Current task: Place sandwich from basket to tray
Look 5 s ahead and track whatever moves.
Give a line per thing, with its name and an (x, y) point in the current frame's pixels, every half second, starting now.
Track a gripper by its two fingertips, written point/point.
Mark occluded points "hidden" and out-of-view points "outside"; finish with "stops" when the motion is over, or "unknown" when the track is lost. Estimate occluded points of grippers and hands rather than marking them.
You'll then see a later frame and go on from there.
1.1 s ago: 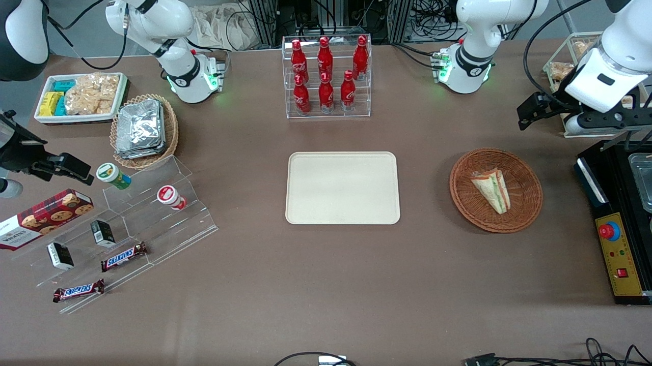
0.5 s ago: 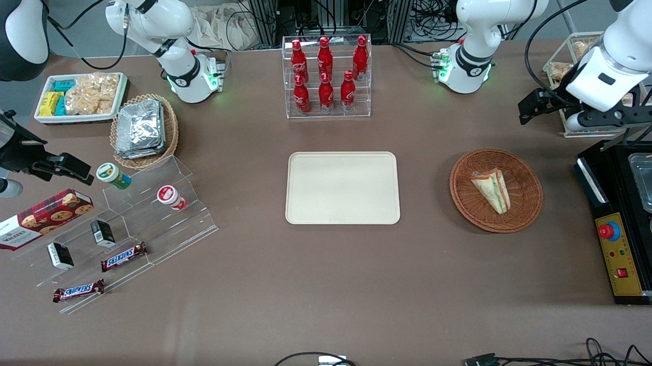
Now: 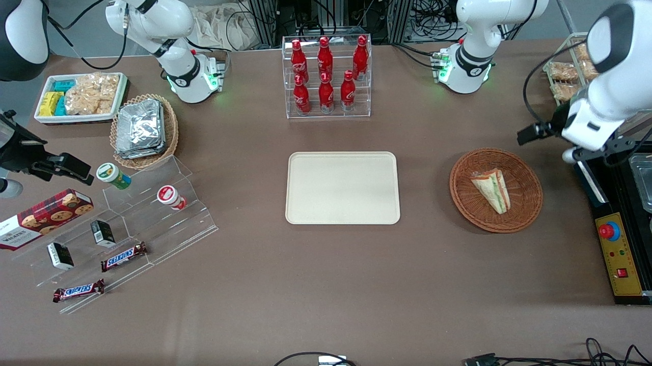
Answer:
wrapped triangular sandwich: (493, 189) (493, 189) (493, 189) (493, 189) (495, 190) (510, 173) (498, 155) (449, 151) (402, 149) (387, 181) (386, 196)
gripper: (521, 141)/(554, 132) (498, 171)/(523, 159) (487, 188)/(510, 177) (486, 189)/(508, 178) (490, 187)/(499, 183) (500, 177)/(506, 174) (538, 129)/(545, 127) (458, 121)/(466, 120) (397, 123)/(405, 123) (384, 163)/(390, 163) (386, 186)/(390, 186)

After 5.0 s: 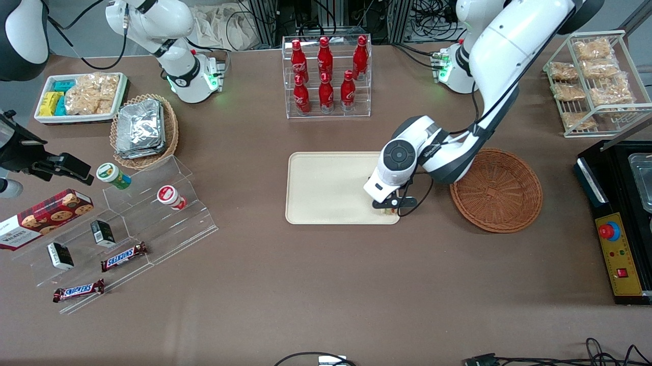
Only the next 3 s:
gripper: (386, 186)/(391, 185) (380, 188)/(390, 188) (380, 189)/(408, 186) (426, 168)/(460, 163) (536, 148)/(575, 144) (551, 144)/(593, 142) (522, 143)/(564, 137)

